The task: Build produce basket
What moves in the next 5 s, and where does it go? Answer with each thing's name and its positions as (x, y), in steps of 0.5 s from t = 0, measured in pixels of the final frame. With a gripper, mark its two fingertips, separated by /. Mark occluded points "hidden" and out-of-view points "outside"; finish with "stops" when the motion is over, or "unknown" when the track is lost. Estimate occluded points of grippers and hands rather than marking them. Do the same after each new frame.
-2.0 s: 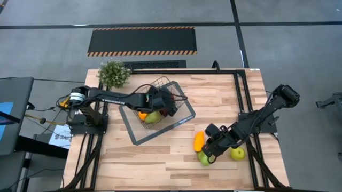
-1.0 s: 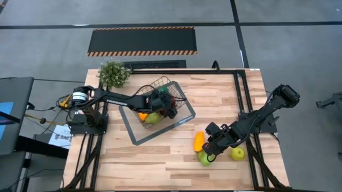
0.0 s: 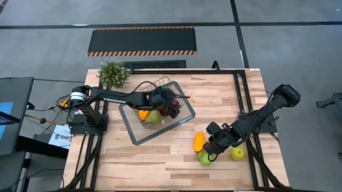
yellow mango: (199, 141) (199, 141) (199, 141) (198, 141) (195, 141) (185, 138) (183, 137) stops
red-orange mango: hidden (217, 147) (217, 147) (217, 147) (211, 144) (200, 136) (198, 134) (198, 134) (198, 134) (196, 134) (195, 134)
green apple: (237, 154) (238, 154) hidden hidden (239, 152) (239, 150) hidden hidden (223, 139) (216, 135) (208, 132)
robot's left gripper: (172, 96)/(180, 105) (188, 107)/(194, 118) (191, 127)/(198, 137) (189, 130)/(197, 140) (187, 134)/(194, 145) (182, 137)/(189, 148) (182, 135)/(189, 145) (182, 134)/(189, 145) (182, 134)/(189, 144) (186, 129)/(191, 142) (186, 128)/(184, 141)
robot's right gripper: (208, 142)/(208, 141) (217, 145)/(217, 144) (230, 150)/(233, 148) (234, 152)/(236, 151) (218, 151)/(220, 150) (207, 145)/(209, 143) (245, 142)/(247, 141) (248, 155)/(248, 155) (217, 149)/(217, 149) (225, 138)/(226, 138) (224, 141)/(224, 141)

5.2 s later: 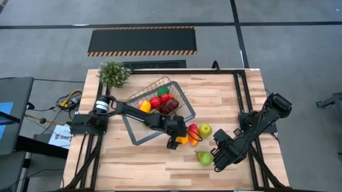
yellow mango: (181, 139) (182, 138) (184, 133) hidden hidden (159, 80) (160, 88) (161, 90) (158, 91) stops
robot's left gripper: (184, 130)/(182, 143) (181, 134)/(181, 143) (182, 131)/(183, 139) (176, 105)/(178, 114) (162, 78)/(167, 85) (161, 75)/(166, 82) (157, 81)/(163, 87) (160, 83)/(165, 89) (158, 81)/(166, 89) (176, 86)/(181, 96) (193, 116)/(192, 129)
robot's right gripper: (224, 142)/(224, 141) (224, 142)/(225, 141) (225, 142)/(225, 142) (226, 141)/(226, 140) (226, 139)/(226, 138) (228, 136)/(228, 136) (230, 134)/(230, 134) (229, 134)/(230, 133) (230, 133)/(230, 133) (232, 137)/(233, 137) (232, 147)/(233, 147)

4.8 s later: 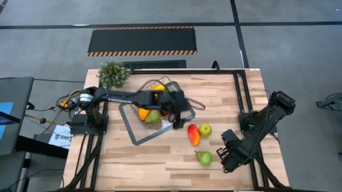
red-orange mango: (194, 134) (194, 134) (194, 134) (193, 134) (193, 134) (184, 105) (169, 97) (151, 95) (142, 94) (143, 97) (143, 98)
robot's left gripper: (190, 104)/(191, 117) (197, 124)/(193, 137) (198, 129)/(193, 140) (193, 130)/(189, 139) (192, 130)/(190, 139) (185, 103)/(186, 112) (151, 88)/(157, 96) (138, 94)/(143, 101) (136, 94)/(144, 102) (139, 95)/(147, 104) (178, 104)/(182, 115)
robot's right gripper: (231, 144)/(232, 143) (234, 150)/(235, 149) (234, 150)/(235, 150) (234, 150)/(235, 150) (234, 150)/(234, 150) (233, 150)/(233, 149) (232, 149)/(233, 149) (231, 148)/(232, 148) (231, 148)/(232, 148) (231, 148)/(232, 148) (232, 157)/(233, 156)

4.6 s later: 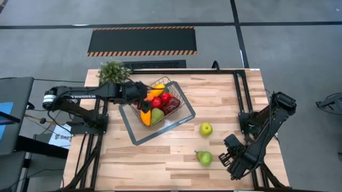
green apple: (206, 129) (206, 129) (206, 129) (206, 129) (205, 129) (204, 129) (197, 118) (178, 96) (164, 96) (158, 99) hidden
robot's left gripper: (142, 93)/(150, 102) (186, 109)/(190, 121) (208, 119)/(208, 132) (210, 122)/(210, 134) (208, 124)/(207, 136) (206, 124)/(206, 134) (199, 115)/(201, 125) (180, 90)/(183, 101) (163, 83)/(167, 94) (158, 89)/(164, 98) (162, 96)/(167, 105)
robot's right gripper: (231, 149)/(231, 148) (233, 158)/(234, 157) (235, 159)/(236, 159) (235, 158)/(236, 158) (235, 158)/(236, 158) (236, 158)/(236, 158) (236, 158)/(236, 157) (236, 157)/(236, 156) stops

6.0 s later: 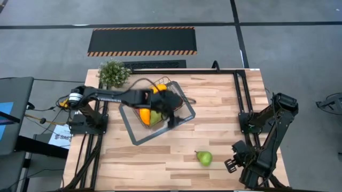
green pear: (204, 158) (204, 158) (204, 158) (204, 157) (198, 138) (192, 119) hidden (169, 83) (168, 85) stops
robot's left gripper: (181, 105)/(184, 118) (198, 136)/(194, 152) (209, 149)/(204, 163) (208, 150)/(204, 164) (206, 149)/(205, 161) (201, 122)/(202, 135) (175, 87)/(181, 98) (162, 77)/(174, 80) (161, 84)/(172, 82) (162, 88)/(171, 82) (163, 91)/(172, 85)
robot's right gripper: (235, 157)/(236, 157) (229, 169)/(230, 168) (226, 176)/(227, 176) (227, 176)/(227, 176) (227, 176)/(227, 176) (226, 176)/(227, 175) (224, 170)/(224, 170) stops

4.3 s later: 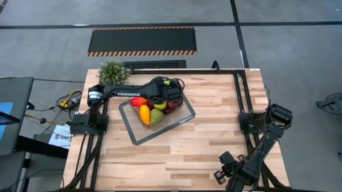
robot's left gripper: (162, 87)/(172, 83) (163, 90)/(172, 85) (162, 91)/(173, 85) (162, 92)/(173, 87) (161, 92)/(174, 90) (162, 93)/(174, 96) (162, 93)/(173, 98) (162, 92)/(173, 98) (161, 92)/(173, 98) (160, 92)/(171, 98) (168, 81)/(180, 90)

